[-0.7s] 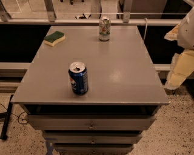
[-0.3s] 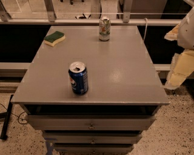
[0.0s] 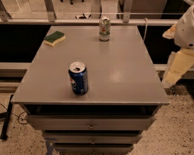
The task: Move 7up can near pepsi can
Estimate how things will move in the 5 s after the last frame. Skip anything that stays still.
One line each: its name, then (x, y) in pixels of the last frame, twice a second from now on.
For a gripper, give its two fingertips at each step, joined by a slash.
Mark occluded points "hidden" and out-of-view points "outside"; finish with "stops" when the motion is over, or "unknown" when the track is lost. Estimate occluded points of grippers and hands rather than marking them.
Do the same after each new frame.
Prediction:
silver and green 7up can: (105, 29) (105, 29) (105, 29) (105, 29) (105, 29) (105, 29) (105, 29) (105, 29) (105, 28) (106, 27) (109, 28)
robot gripper with yellow fingers: (164, 85)/(163, 36) (149, 70)/(156, 29) (139, 60)/(150, 26) (132, 53)/(145, 23) (124, 46)/(140, 21) (115, 40)/(129, 19) (106, 35)/(118, 17) (101, 34)/(111, 19) (101, 32)/(107, 22) (102, 30)/(106, 24) (105, 31)/(109, 25)

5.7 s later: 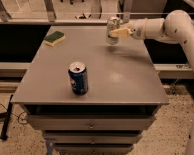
silver and green 7up can: (113, 31) (112, 34) (112, 37) (113, 54) (111, 67) (106, 77) (103, 78) (103, 78) (103, 77) (102, 75) (102, 75)
robot gripper with yellow fingers: (110, 34)/(113, 28) (109, 37)/(112, 30) (109, 41)/(112, 33) (111, 58)/(114, 49) (110, 73)/(112, 62) (106, 84)/(107, 70) (104, 86)/(105, 72) (104, 86)/(105, 72) (104, 85)/(105, 71) (106, 87)/(105, 67) (113, 94)/(105, 56)

